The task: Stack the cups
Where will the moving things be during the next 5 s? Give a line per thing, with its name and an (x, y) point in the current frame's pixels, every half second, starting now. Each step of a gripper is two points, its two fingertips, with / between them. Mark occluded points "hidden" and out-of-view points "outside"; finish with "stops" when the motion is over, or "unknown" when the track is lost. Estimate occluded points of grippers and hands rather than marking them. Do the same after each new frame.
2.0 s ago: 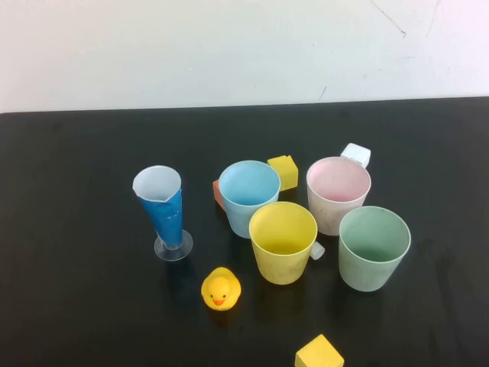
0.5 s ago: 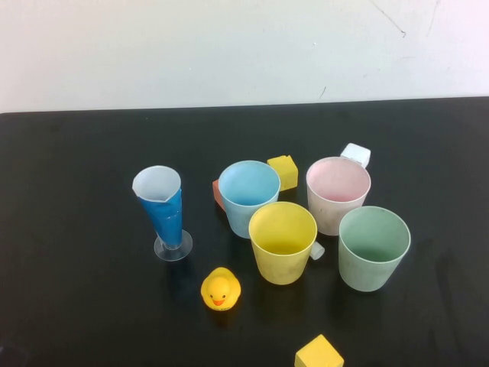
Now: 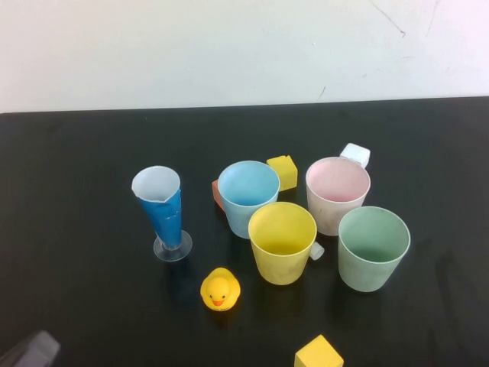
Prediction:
light blue cup: (249, 198) (249, 198) (249, 198) (250, 185) (251, 172) (251, 159) (284, 194) (287, 211) (283, 223) (280, 231) (280, 231)
robot's left gripper: (58, 335)/(58, 335) (52, 232)/(52, 232) (196, 150)/(196, 150) (244, 148)/(275, 163) (235, 172)/(260, 184) (247, 140)/(248, 141) (296, 165)/(297, 166) (283, 189)/(285, 191) (267, 155)/(273, 160) (158, 215)/(159, 215) (99, 354)/(99, 355)
robot's right gripper: outside outside outside outside outside outside outside outside outside outside (437, 150)/(437, 150)

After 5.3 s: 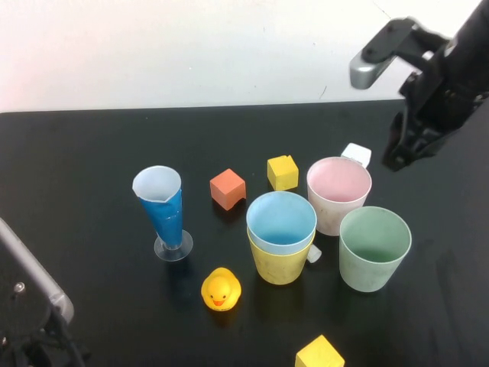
pink cup: (338, 194) (338, 194) (370, 137) (404, 175) (411, 211) (398, 221) (380, 235) (350, 214) (319, 194) (297, 203) (281, 216)
green cup: (373, 248) (373, 248) (375, 248) (376, 248) (376, 248) (378, 248) (374, 245) (343, 225) (312, 205) (293, 213) (280, 225)
robot's left gripper: (96, 354)/(96, 354) (94, 348)/(95, 348) (94, 349)/(94, 350) (96, 352)/(97, 352) (100, 347)/(100, 347) (103, 341)/(103, 341) (103, 340)/(103, 340) (95, 354)/(95, 354) (93, 350)/(93, 350) (85, 347)/(85, 347) outside
robot's right gripper: (391, 164)/(397, 156) (348, 190)/(362, 174) (360, 157)/(361, 155) (420, 146)/(421, 144) (414, 199)/(415, 197) (391, 217)/(398, 206) (381, 251)/(386, 244) (356, 123)/(358, 117) (302, 182)/(304, 176) (281, 156)/(288, 137) (277, 118)/(278, 117)

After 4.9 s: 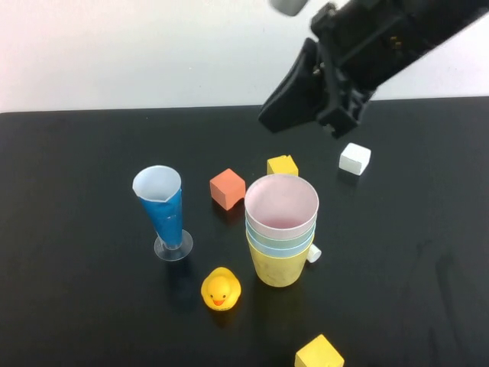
robot's right gripper: (270, 123)/(271, 121) (357, 132)/(357, 131) outside outside outside outside outside stops

